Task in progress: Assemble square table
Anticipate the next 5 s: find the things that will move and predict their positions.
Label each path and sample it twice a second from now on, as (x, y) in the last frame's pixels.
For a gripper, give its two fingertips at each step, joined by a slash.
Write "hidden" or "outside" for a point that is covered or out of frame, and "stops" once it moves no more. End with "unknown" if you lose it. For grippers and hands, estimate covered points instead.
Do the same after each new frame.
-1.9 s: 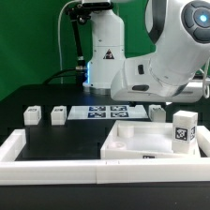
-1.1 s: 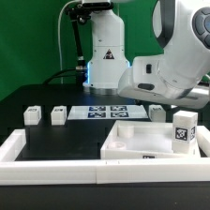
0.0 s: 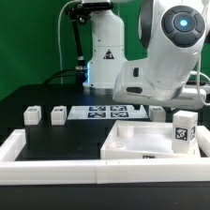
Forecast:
white table leg: (157, 114) (157, 114) (157, 114) (157, 114) (157, 114) (155, 114) (152, 114) (149, 112) (143, 100) (142, 95) (139, 90)
gripper: (140, 109)/(167, 111) (140, 111)/(167, 110) (138, 111)/(165, 110) (139, 111)/(166, 111) (139, 111)/(166, 112) (140, 110)/(167, 111) (144, 113)/(159, 114) (145, 113)/(157, 114) (136, 95)/(148, 95) (136, 94)/(148, 95) (132, 89)/(145, 88)

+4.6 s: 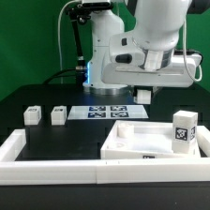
white table leg: (142, 96) (138, 88) (138, 91) (130, 86) (126, 89) (121, 94) (114, 95) (111, 96) (107, 97) (116, 108) (122, 117)
gripper: (136, 96)/(148, 97) (132, 87)/(145, 86) (131, 88)/(144, 88) (123, 77)/(137, 78) (120, 85)/(135, 86) (105, 86)/(121, 87) (107, 87)/(123, 88) (100, 89)/(117, 90) (98, 90)/(116, 90) (104, 97)/(122, 97) (114, 112)/(131, 112)

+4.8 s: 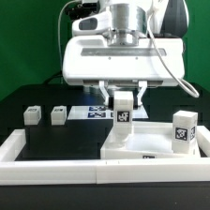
white table leg: (123, 116) (122, 118) (120, 121) (120, 122) (129, 126) (127, 126) stops
white square tabletop: (152, 142) (153, 141) (154, 141) (153, 141) (158, 139) stops
white table leg: (185, 132) (185, 132) (186, 131) (185, 131) (193, 127) stops
gripper: (114, 108)/(131, 109) (113, 112)/(131, 113) (111, 113)/(129, 114) (111, 114)/(128, 115) (121, 119)/(138, 120) (120, 121)/(139, 121) (111, 121)/(148, 122) (102, 110)/(140, 111) (108, 109)/(146, 107) (104, 114)/(142, 110) (105, 116)/(142, 112)

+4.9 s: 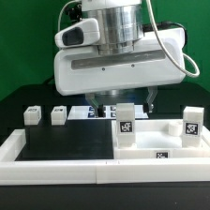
white table leg: (126, 126) (126, 126) (128, 126) (130, 127) (131, 127) (131, 127) (131, 127) (131, 127) (131, 127) (130, 127) (128, 128)
white square tabletop: (158, 139) (158, 139) (159, 139) (161, 140) (162, 141) (162, 141) (162, 141) (162, 141) (162, 141) (162, 141) (160, 142)
white table leg: (193, 127) (193, 127) (195, 127) (197, 127) (198, 128) (198, 129) (198, 129) (198, 129) (198, 129) (198, 129) (196, 129)
gripper: (103, 116)/(142, 112) (116, 116)/(134, 114) (118, 115)/(135, 115) (120, 114)/(134, 116) (123, 113)/(132, 117) (121, 112)/(135, 120) (112, 113)/(141, 119) (109, 116)/(146, 117) (109, 118)/(148, 116) (108, 119)/(145, 115) (118, 118)/(135, 116)

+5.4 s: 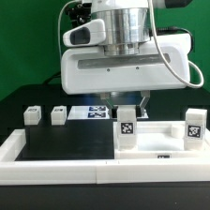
white table leg: (127, 128) (131, 128) (133, 128) (133, 128) (133, 128) (133, 128) (133, 128) (129, 129) (130, 129) (131, 129) (132, 129)
gripper: (118, 117)/(135, 117) (123, 116)/(138, 118) (127, 116)/(138, 119) (123, 115)/(143, 121) (118, 116)/(151, 119) (116, 118)/(154, 117) (111, 120)/(148, 117) (120, 119)/(137, 117) (120, 119)/(138, 118) (123, 118)/(140, 119) (125, 118)/(137, 120)

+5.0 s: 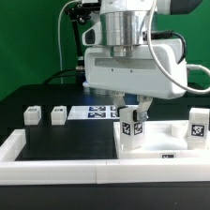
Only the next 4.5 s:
gripper: (125, 118)/(137, 120) (115, 117)/(139, 122) (110, 118)/(145, 121) (110, 120)/(149, 119) (113, 121)/(151, 118) (123, 120)/(145, 118) (125, 120)/(142, 118) (124, 119)/(141, 120) (124, 119)/(138, 121) (126, 118)/(134, 121)

